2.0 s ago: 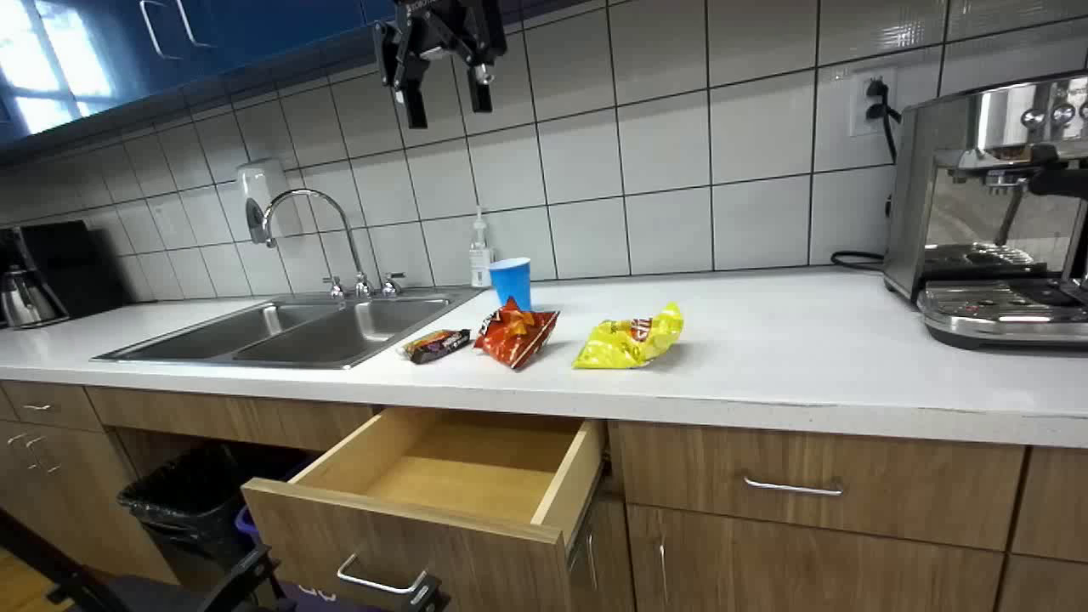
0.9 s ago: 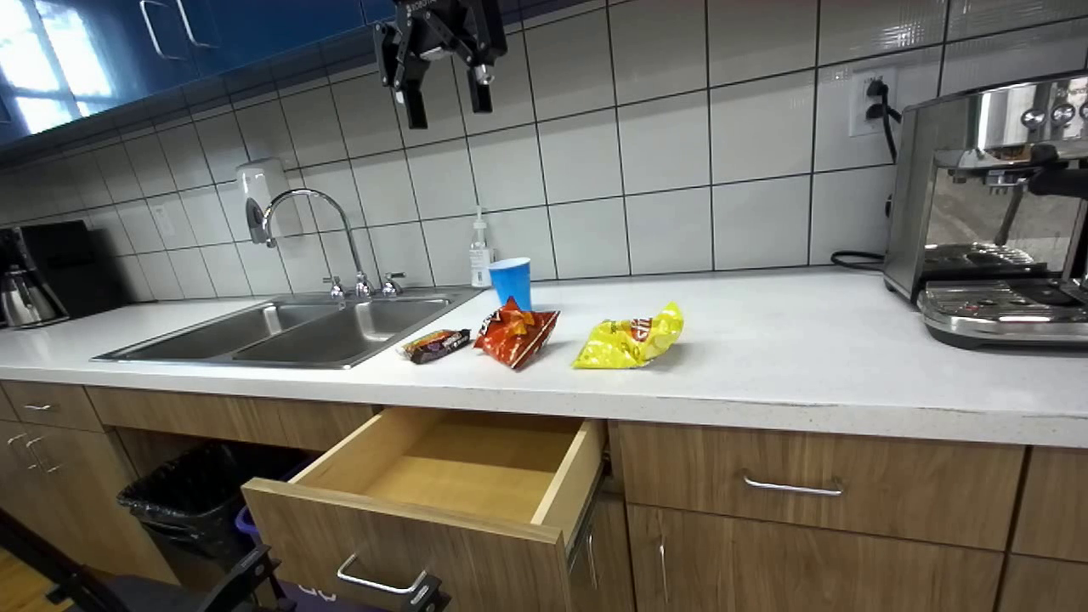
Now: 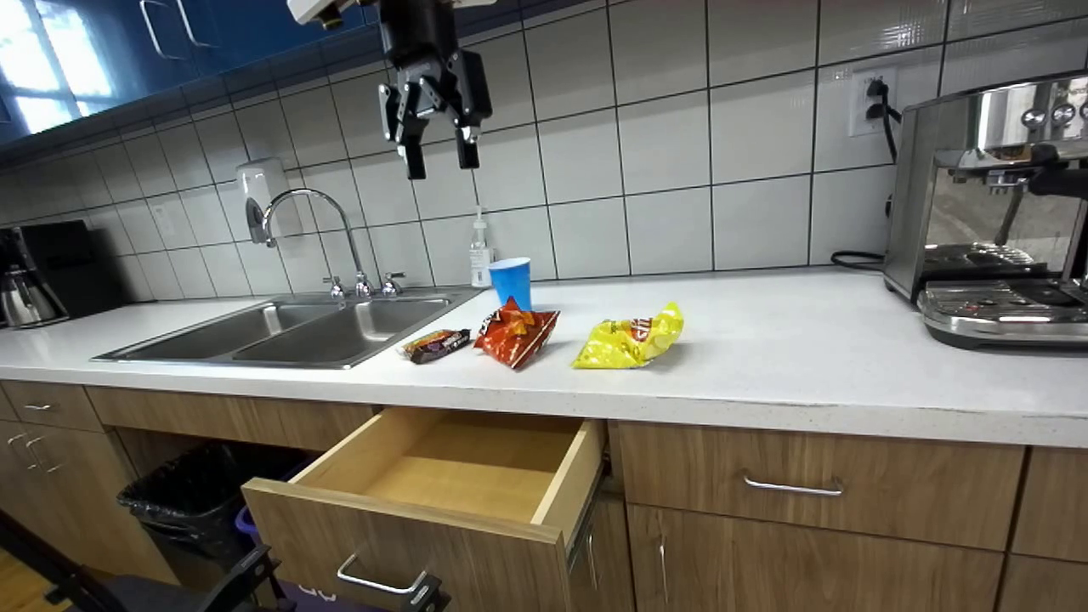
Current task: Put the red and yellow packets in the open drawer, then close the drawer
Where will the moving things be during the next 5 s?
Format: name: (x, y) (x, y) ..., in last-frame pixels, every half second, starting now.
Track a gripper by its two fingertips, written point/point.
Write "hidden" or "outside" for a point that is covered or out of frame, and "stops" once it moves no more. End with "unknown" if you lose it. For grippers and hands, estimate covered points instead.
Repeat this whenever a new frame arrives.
gripper: (468, 169)/(417, 179) (474, 204)/(433, 208) (482, 232)/(451, 227) (485, 253)/(464, 242) (489, 274)/(479, 258) (489, 301)/(486, 283) (488, 313)/(489, 294) (495, 322)/(498, 302) (504, 324)/(507, 305) (509, 326)/(512, 310) (515, 326)/(515, 321)

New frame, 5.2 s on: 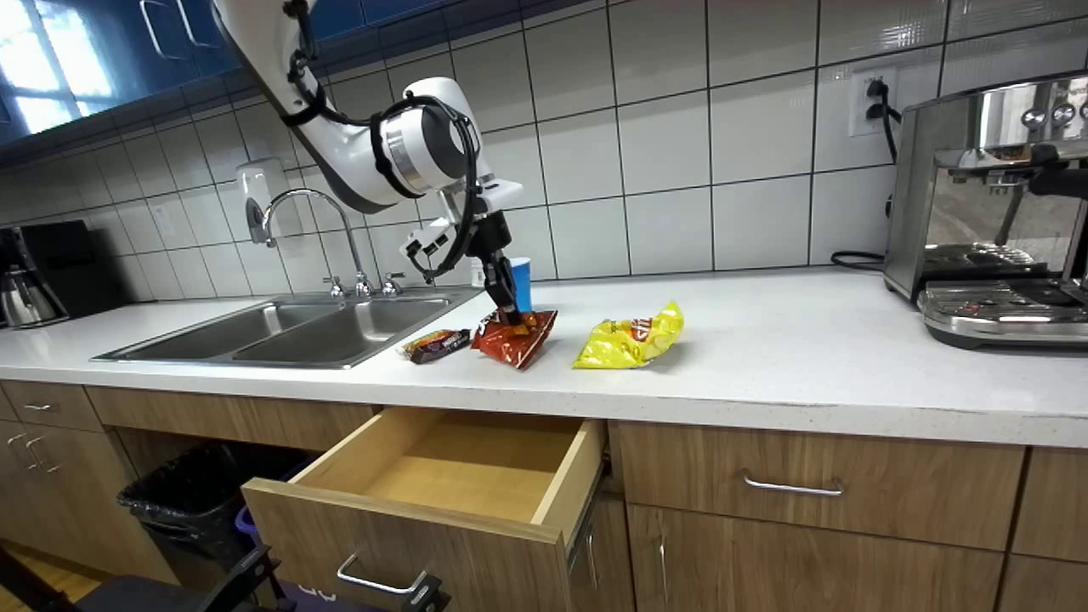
red Doritos packet: (513, 337) (513, 333) (508, 328) (503, 322) (492, 330) (480, 359) (472, 396) (463, 415) (464, 430) (472, 446) (488, 454)
gripper: (515, 323)/(515, 323) (516, 321)/(516, 321) (512, 309)/(512, 309) (507, 303)/(507, 303) (498, 313)/(498, 313) (488, 341)/(488, 341) (485, 375)/(484, 375) (474, 394)/(474, 394) (472, 408)/(472, 408) (481, 426)/(481, 426) (494, 434)/(494, 434)

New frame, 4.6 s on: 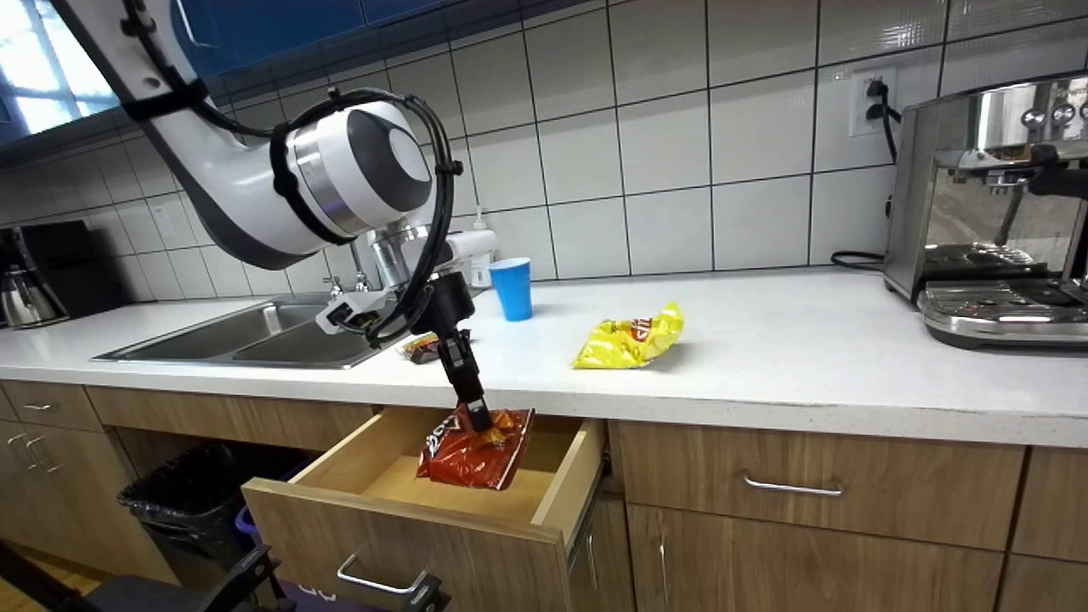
red Doritos packet: (474, 449) (491, 456) (503, 485) stops
gripper: (483, 428)/(483, 427) (497, 436)/(497, 435) (508, 440)/(507, 433) (511, 419)/(503, 404) (531, 381)/(515, 368) (554, 348)/(537, 337) (568, 336)/(553, 323) (581, 330)/(569, 316) (601, 332)/(591, 317) (616, 334)/(608, 318) (624, 338)/(618, 321)

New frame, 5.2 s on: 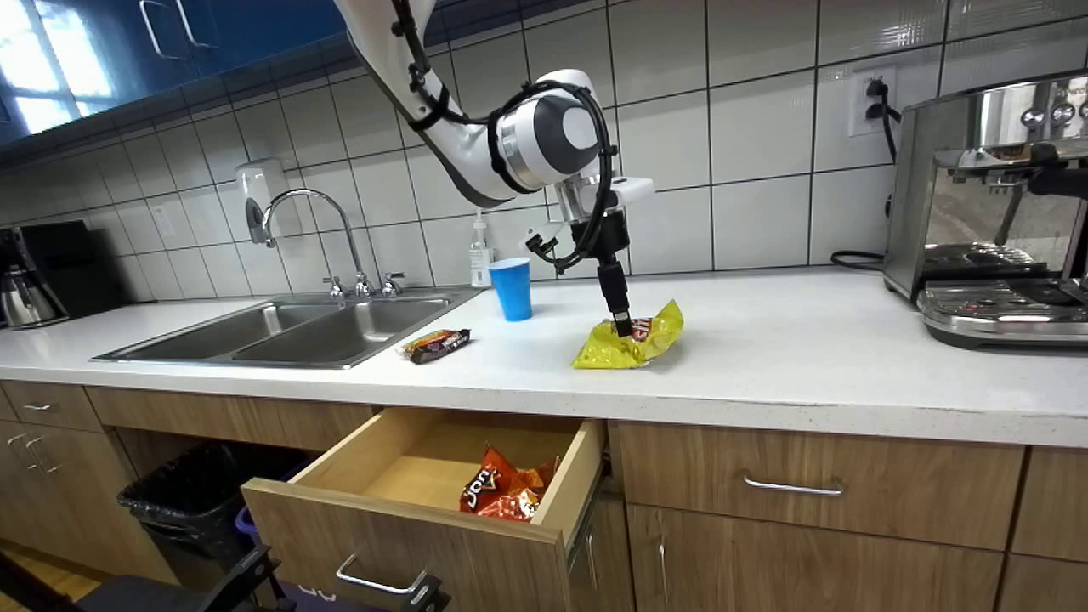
yellow Lay's packet: (631, 342) (631, 342) (631, 341) (632, 338) (626, 321) (600, 312) (565, 316) (521, 330) (471, 354) (428, 382) (402, 405)
gripper: (627, 335)/(621, 319) (631, 335)/(628, 323) (631, 335)/(630, 332) (632, 332)/(632, 332) (627, 314)/(627, 314) (600, 304)/(600, 304) (567, 307)/(567, 306) (524, 320)/(524, 320) (475, 344)/(475, 343) (431, 374)/(431, 374) (402, 391)/(402, 391)

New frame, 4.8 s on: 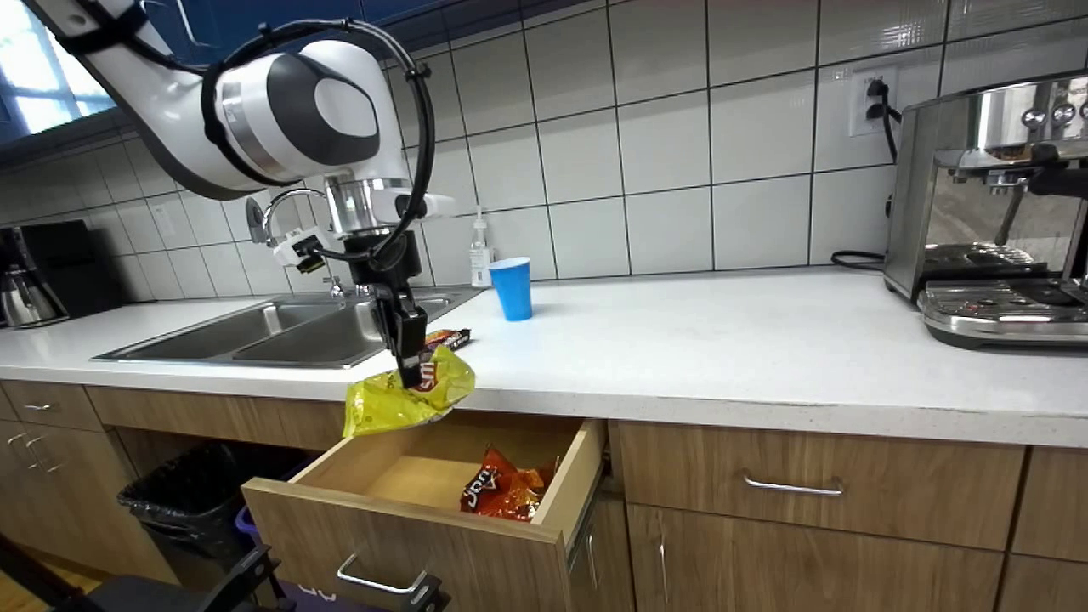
yellow Lay's packet: (408, 398) (393, 415) (388, 429) (394, 438) (415, 465) (437, 482) (445, 479) stops
gripper: (412, 385)/(412, 385) (393, 402)/(393, 402) (389, 421)/(388, 421) (396, 426)/(396, 426) (404, 426)/(404, 426) (417, 426)/(403, 420) (423, 421)/(400, 412) (421, 433)/(393, 426) (417, 448)/(382, 444) (414, 468)/(376, 463) (415, 494)/(371, 491)

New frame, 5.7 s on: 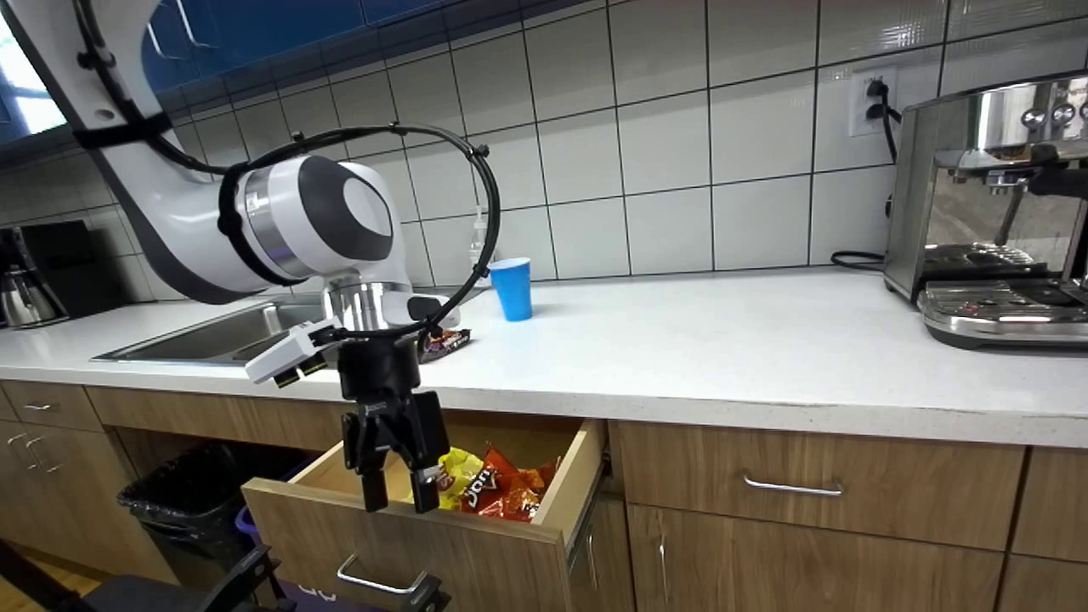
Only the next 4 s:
red Doritos packet: (505, 490) (505, 490) (507, 487) (510, 485) (513, 481) (517, 474) (522, 468) (525, 460) (527, 456)
yellow Lay's packet: (445, 479) (445, 479) (448, 477) (452, 474) (455, 471) (461, 464) (468, 457) (473, 450) (476, 447)
wooden drawer with metal handle: (435, 507) (435, 507) (438, 504) (440, 502) (443, 498) (449, 491) (456, 485) (463, 477) (466, 473)
gripper: (427, 509)/(378, 509) (420, 531)/(369, 532) (420, 542)/(368, 542) (437, 531)/(389, 529) (445, 521)/(400, 517) (453, 509)/(410, 504) (461, 497)/(422, 492) (475, 489)/(438, 484) (488, 485)/(450, 479)

